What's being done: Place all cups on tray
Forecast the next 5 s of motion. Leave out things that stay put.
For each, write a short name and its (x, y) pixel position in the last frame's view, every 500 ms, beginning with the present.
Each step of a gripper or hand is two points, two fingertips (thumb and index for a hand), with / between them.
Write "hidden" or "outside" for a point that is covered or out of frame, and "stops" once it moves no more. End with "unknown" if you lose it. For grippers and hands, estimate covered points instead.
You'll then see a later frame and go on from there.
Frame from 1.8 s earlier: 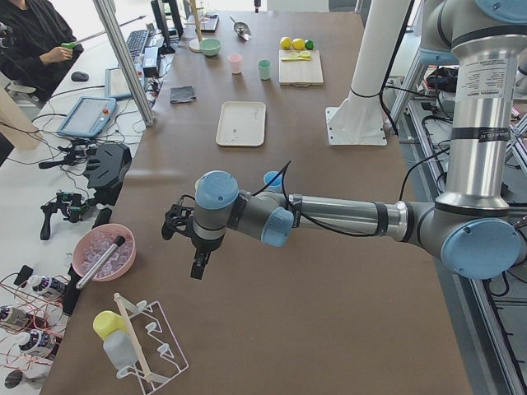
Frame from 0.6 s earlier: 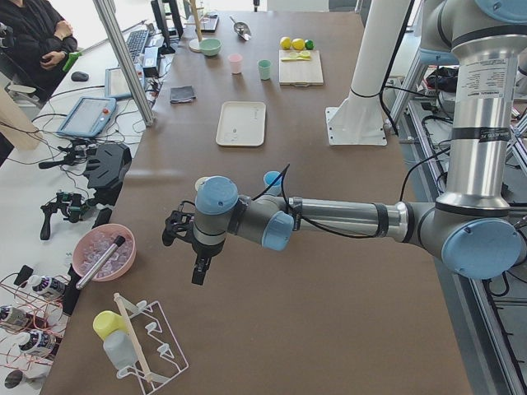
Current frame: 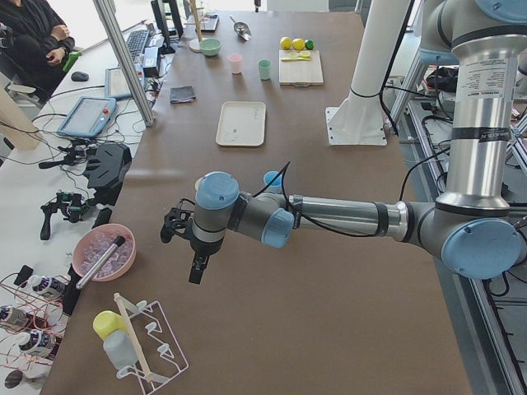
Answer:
green cup: (264, 70) (264, 70) (264, 70) (264, 70) (264, 70) (264, 70) (264, 70) (264, 70) (263, 69) (257, 65) (252, 63)
robot's left gripper: (196, 280)/(206, 252) (194, 273)/(204, 245) (192, 255)/(201, 229) (213, 219)/(216, 195) (232, 205)/(235, 183) (253, 193)/(255, 172) (256, 193)/(258, 173) (256, 193)/(258, 173) (257, 194)/(259, 173) (265, 196)/(267, 176) (275, 197)/(277, 180)
robot's right gripper: (257, 13)/(259, 7) (252, 10)/(253, 4) (251, 19)/(252, 14) (250, 29)/(251, 25) (251, 42)/(253, 36) (255, 51)/(257, 45) (262, 66)/(263, 58) (265, 69)/(266, 61) (264, 68)/(264, 65) (257, 58)/(257, 58) (251, 57)/(252, 56)

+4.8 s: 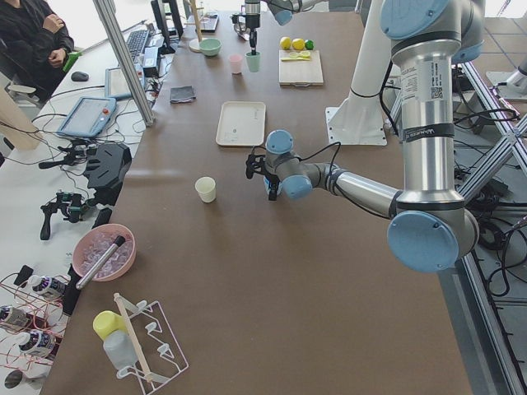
blue cup: (273, 184) (274, 179) (272, 168) (264, 148) (256, 127) (255, 122) (254, 120) (251, 126) (249, 128) stops
green cup: (253, 62) (251, 65) (249, 67) hidden hidden hidden hidden hidden hidden (249, 104) hidden
hand on the left: (56, 51)/(49, 58) (70, 68)/(71, 68) (80, 79)/(85, 74) stops
hand on the right: (57, 18)/(63, 24) (85, 27)/(91, 28) (106, 33)/(112, 31) (113, 33)/(121, 32) (121, 33)/(130, 32) outside outside outside outside outside outside
robot's left gripper: (272, 198)/(274, 179) (277, 193)/(279, 181) (273, 179)/(273, 178) (257, 149)/(257, 148) (256, 133)/(256, 132) (263, 126)/(263, 126) (256, 126)/(256, 126) (252, 133)/(252, 132) (252, 133)/(252, 132) (256, 131)/(255, 118) (245, 129)/(246, 114)
robot's right gripper: (253, 56)/(253, 56) (250, 57)/(250, 57) (251, 66)/(251, 66) (252, 83)/(252, 83) (248, 95)/(248, 95) (246, 93)/(248, 88) (235, 68)/(239, 61) (227, 48)/(231, 40) (227, 46)/(230, 38) (235, 54)/(238, 46) (237, 58)/(240, 50)

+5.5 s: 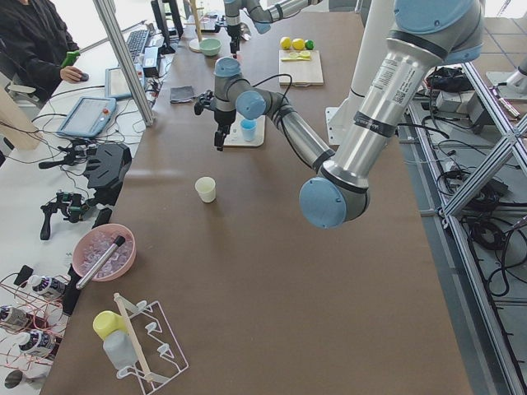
pink cup: (236, 63) (233, 60) (230, 57) (227, 60) (225, 66) (224, 71) (223, 77) (222, 80) hidden hidden hidden
pale yellow cup: (206, 189) (206, 189) (206, 189) (206, 189) (206, 187) (205, 180) (204, 173) (205, 162) (209, 145) (214, 127) (223, 126)
robot's left gripper: (219, 152)/(226, 137) (206, 180)/(216, 163) (200, 194)/(210, 176) (192, 204)/(202, 186) (199, 199)/(207, 182) (198, 205)/(205, 189) (205, 197)/(206, 194) (199, 164)/(199, 164) (204, 143)/(204, 142) (214, 133)/(214, 133) (226, 132)/(226, 131)
robot's right gripper: (235, 59)/(238, 52) (237, 62)/(238, 59) (233, 58)/(233, 58) (228, 56)/(228, 55) (228, 65)/(228, 65) (228, 69)/(228, 69) (225, 74)/(225, 74) (226, 83)/(226, 82) (232, 93)/(232, 93) (233, 100)/(233, 99) (224, 93)/(228, 87)

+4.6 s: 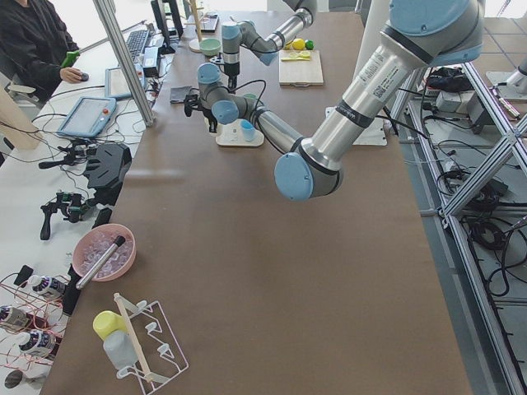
pale yellow cup: (214, 125) (224, 126) (231, 126) stops
robot's left gripper: (215, 133)/(215, 132) (228, 132)/(228, 131) (232, 135)/(232, 132) (219, 137)/(221, 123) (189, 149)/(197, 133) (167, 188)/(178, 169) (170, 236)/(182, 213) (184, 269)/(194, 242) (214, 280)/(221, 251) stops
robot's right gripper: (233, 100)/(233, 99) (223, 91)/(227, 85) (218, 80)/(222, 73) (214, 70)/(218, 63) (214, 56)/(217, 48) (227, 35)/(227, 28) (240, 20)/(240, 13) (247, 13)/(247, 6) stops

